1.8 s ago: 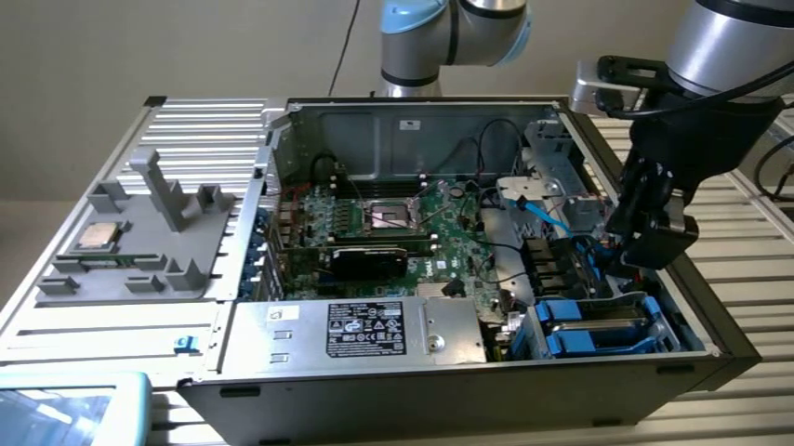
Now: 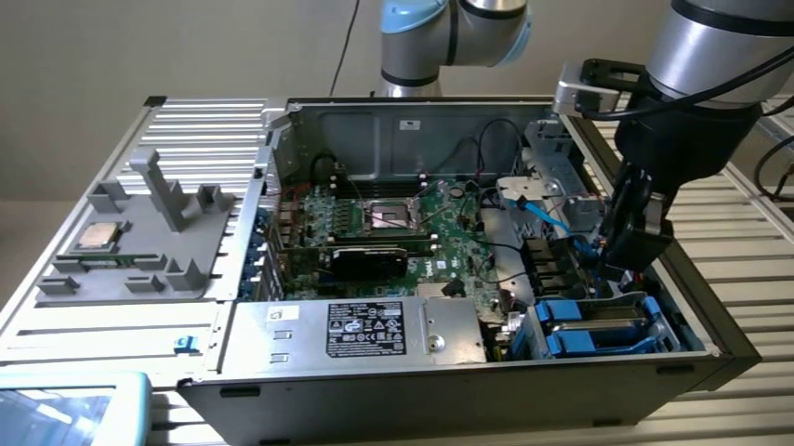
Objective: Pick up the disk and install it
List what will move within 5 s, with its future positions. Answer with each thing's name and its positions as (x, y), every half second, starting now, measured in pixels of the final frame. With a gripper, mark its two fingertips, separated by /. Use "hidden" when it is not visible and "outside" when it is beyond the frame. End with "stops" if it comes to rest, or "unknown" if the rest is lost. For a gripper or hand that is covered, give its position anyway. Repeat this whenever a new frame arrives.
gripper: (611, 235)/(609, 272) (611, 235)/(607, 272) (609, 235)/(605, 272) (609, 234)/(605, 271) (609, 234)/(605, 271) (609, 235)/(605, 270) (607, 244)/(605, 263) (607, 241)/(605, 260) (608, 235)/(606, 254) (607, 240)/(605, 258) (607, 242)/(605, 261)

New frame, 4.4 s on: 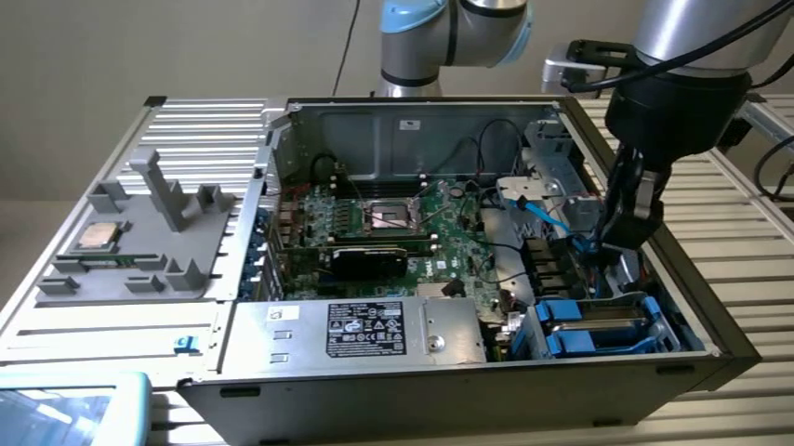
multicoloured power cable with black connector: (618, 278) (620, 278) (622, 279) (624, 280) (624, 281) (624, 280) (624, 273) (623, 268) (622, 265) (620, 262) (619, 259)
gripper: (607, 238)/(606, 257) (606, 242)/(605, 260) (608, 246)/(606, 264) (606, 252)/(604, 270) (605, 255)/(603, 273) (607, 247)/(604, 276) (616, 233)/(614, 261) (627, 216)/(625, 244) (633, 206)/(632, 234) stops

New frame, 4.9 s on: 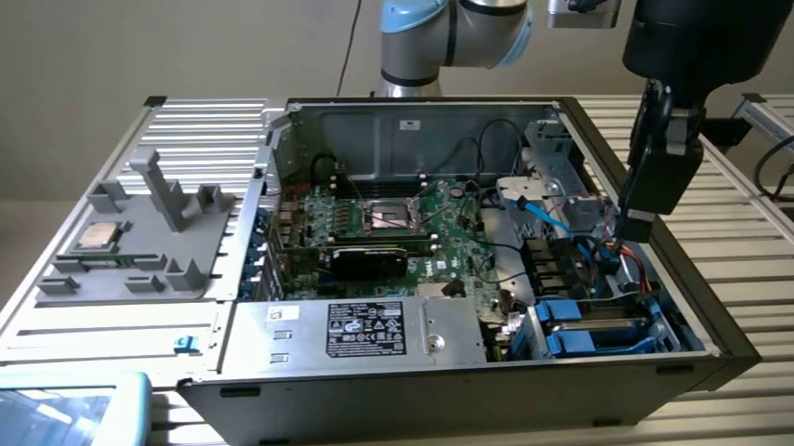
gripper: (633, 206)/(632, 234) (633, 206)/(632, 235) (627, 203)/(624, 232) (624, 206)/(620, 237) (619, 215)/(616, 247) (619, 223)/(615, 257) (618, 226)/(615, 261) (617, 236)/(616, 264) (612, 237)/(612, 265) (608, 237)/(612, 266) (613, 236)/(619, 265)

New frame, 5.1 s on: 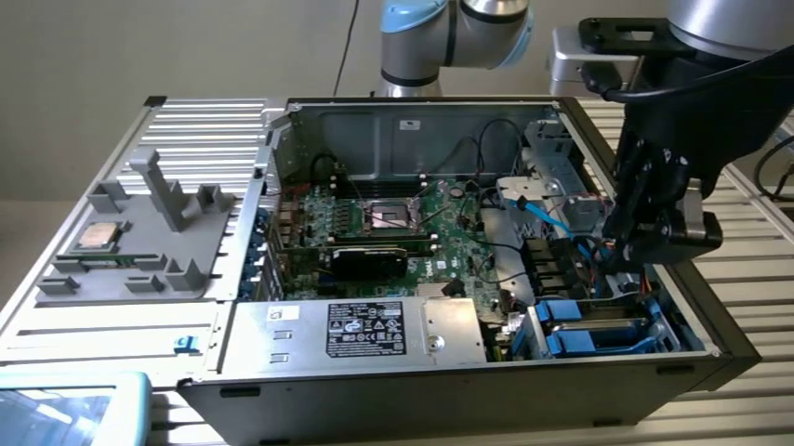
gripper: (617, 236)/(623, 265) (631, 235)/(639, 264) (627, 234)/(637, 264) (627, 244)/(638, 275) (631, 254)/(643, 287) (632, 265)/(643, 299) (629, 269)/(641, 302) (630, 270)/(644, 303) (634, 270)/(650, 303) (628, 269)/(647, 302) (622, 270)/(644, 302)

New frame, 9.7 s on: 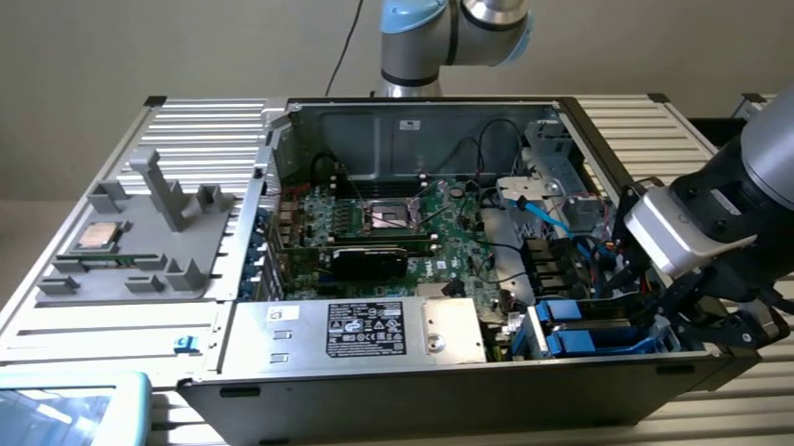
gripper: (622, 284)/(644, 315) (622, 284)/(644, 314) (623, 285)/(644, 314) (629, 296)/(635, 305) (628, 297)/(633, 303) (634, 287)/(639, 294) (638, 286)/(643, 293) (638, 289)/(643, 295) (636, 287)/(641, 293) (632, 281)/(637, 287) (628, 279)/(634, 285)

